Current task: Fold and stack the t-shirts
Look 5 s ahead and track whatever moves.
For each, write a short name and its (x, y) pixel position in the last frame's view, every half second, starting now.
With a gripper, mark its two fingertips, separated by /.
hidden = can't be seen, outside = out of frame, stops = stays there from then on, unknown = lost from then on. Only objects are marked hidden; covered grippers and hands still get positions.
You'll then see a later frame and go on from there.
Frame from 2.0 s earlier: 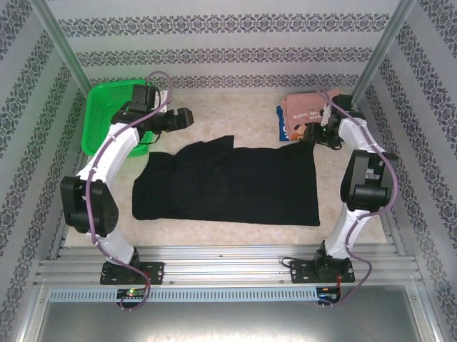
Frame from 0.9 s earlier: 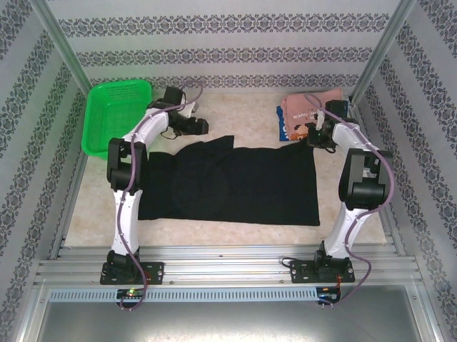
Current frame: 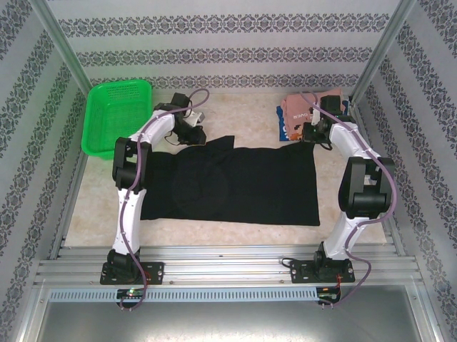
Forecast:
robot's left gripper: (202, 144)/(204, 144) (201, 144)/(203, 144) (200, 177)/(209, 179) (177, 141)/(194, 135) (190, 147)/(201, 141) (196, 153)/(204, 147) (207, 140)/(207, 140) (199, 120)/(199, 120) (196, 159)/(199, 159) (183, 156)/(196, 150) (184, 154)/(195, 150)
robot's right gripper: (306, 136)/(308, 137) (306, 137)/(308, 137) (305, 141)/(306, 141) (303, 145)/(305, 145) (302, 148)/(304, 149) (301, 148)/(302, 149) stops

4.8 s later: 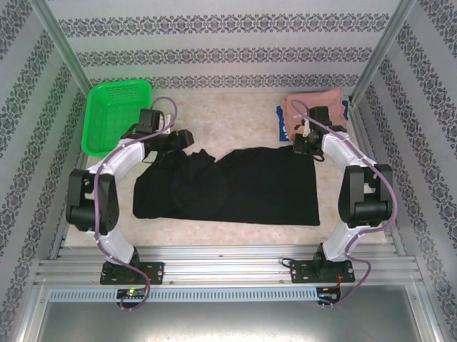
black t-shirt: (228, 187) (228, 187) (228, 187) (228, 186) (228, 184) (227, 181) (227, 179) (227, 179) (227, 178) (226, 175) (224, 170)
robot's left gripper: (179, 146)/(192, 141) (187, 161)/(197, 155) (189, 158)/(198, 152) (193, 162)/(194, 161) (191, 135)/(191, 134) (185, 105)/(186, 105) (184, 99)/(185, 98) (186, 97)/(187, 97) (186, 97)/(187, 96) (186, 97)/(187, 96) (180, 81)/(181, 80)
robot's right gripper: (298, 149)/(299, 149) (299, 149)/(300, 149) (298, 151)/(299, 151) (298, 152)/(299, 152) (299, 151)/(300, 151) (301, 127)/(301, 127) (298, 134)/(309, 136) (301, 147)/(314, 149) (306, 135)/(315, 136) (308, 138)/(310, 138) (309, 130)/(310, 130)

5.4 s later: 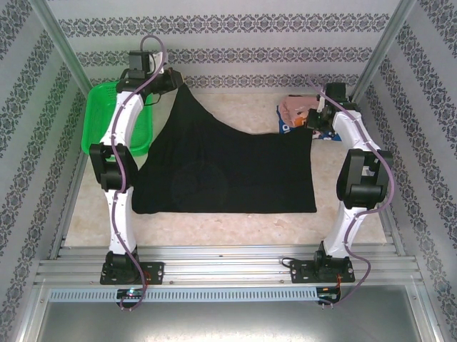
black t-shirt: (223, 166) (223, 169) (223, 172) (223, 177) stops
pink printed t-shirt: (308, 112) (308, 118) (307, 127) (306, 135) (305, 140) (305, 144) (305, 146) (305, 145) (304, 145) (288, 134) (286, 120)
robot's left gripper: (181, 79)/(182, 79) (181, 91)/(182, 90) (171, 110)/(172, 109) (163, 134)/(164, 134) (165, 134)/(166, 133) (166, 139)/(167, 138) stops
robot's right gripper: (312, 124)/(313, 124) (309, 135)/(310, 135) (309, 143)/(310, 143) (310, 152)/(310, 153) (306, 157)/(307, 157) (301, 162)/(312, 166) (315, 144)/(333, 155) (322, 148)/(340, 157) (322, 149)/(327, 151) (304, 135)/(306, 136) (298, 104)/(300, 104)

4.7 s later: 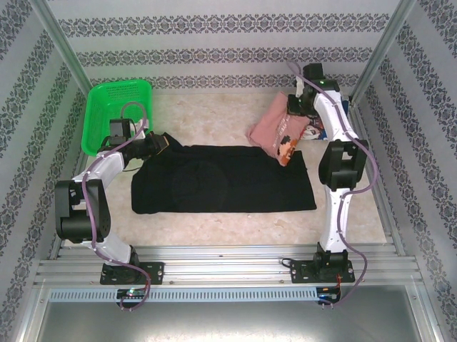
pink printed t-shirt: (280, 128) (290, 115) (308, 118) (312, 119) stops
blue printed t-shirt: (315, 118) (316, 118) (321, 118) (324, 118) stops
robot's left gripper: (167, 144)/(168, 143) (167, 141)/(168, 140) (167, 139)/(168, 139) (167, 142)/(168, 141) (166, 137)/(167, 136) stops
robot's right gripper: (292, 113)/(293, 113) (307, 105)/(309, 106) (333, 112)/(334, 113) (338, 113)/(348, 119) (337, 117)/(356, 127) (300, 146)/(312, 150) (293, 153)/(304, 156) (296, 166)/(309, 169) (297, 174)/(308, 184) (301, 165)/(307, 176) (303, 171)/(304, 172)

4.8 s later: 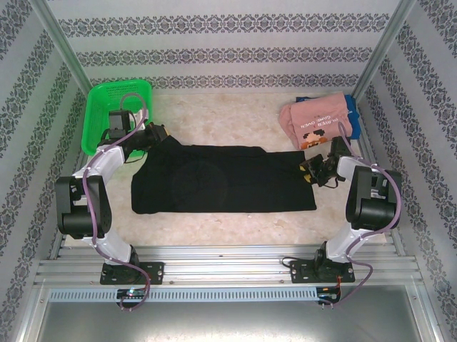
black t-shirt: (223, 179) (221, 176) (221, 173) (223, 170) (222, 164) (222, 171) (222, 177) (222, 179) stops
robot's left gripper: (167, 134)/(168, 133) (166, 120)/(167, 119) (163, 107)/(164, 106) (151, 107)/(152, 107) (151, 91)/(152, 91) (155, 117)/(156, 116) (156, 147)/(157, 147) (156, 159)/(157, 158) (154, 165)/(155, 165) (155, 174)/(155, 173) (149, 185)/(156, 180)
robot's right gripper: (301, 169)/(305, 176) (306, 155)/(307, 156) (308, 144)/(308, 144) (308, 138)/(309, 138) (309, 133)/(309, 133) (307, 146)/(307, 147) (306, 156)/(306, 157) (305, 166)/(306, 166) (308, 171)/(308, 171) (309, 175)/(310, 175) (309, 175)/(311, 176)

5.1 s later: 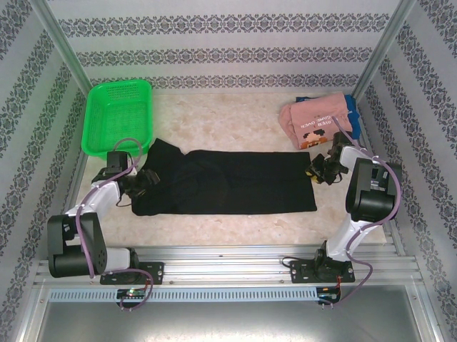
robot's left gripper: (148, 187)/(156, 180) (156, 157)/(171, 151) (178, 154)/(190, 154) (178, 152)/(188, 153) (186, 155)/(186, 155) (189, 159)/(190, 159) (190, 187)/(190, 187) (192, 197)/(203, 198) (165, 166)/(181, 161) (159, 177)/(173, 171) (167, 154)/(181, 149)
robot's right gripper: (309, 174)/(312, 177) (302, 158)/(317, 172) (281, 151)/(300, 161) (274, 149)/(292, 158) (272, 146)/(291, 155) (271, 140)/(289, 148) (269, 138)/(288, 146) (269, 140)/(288, 149) (274, 157)/(293, 167) (277, 173)/(291, 180) (273, 191)/(285, 194)

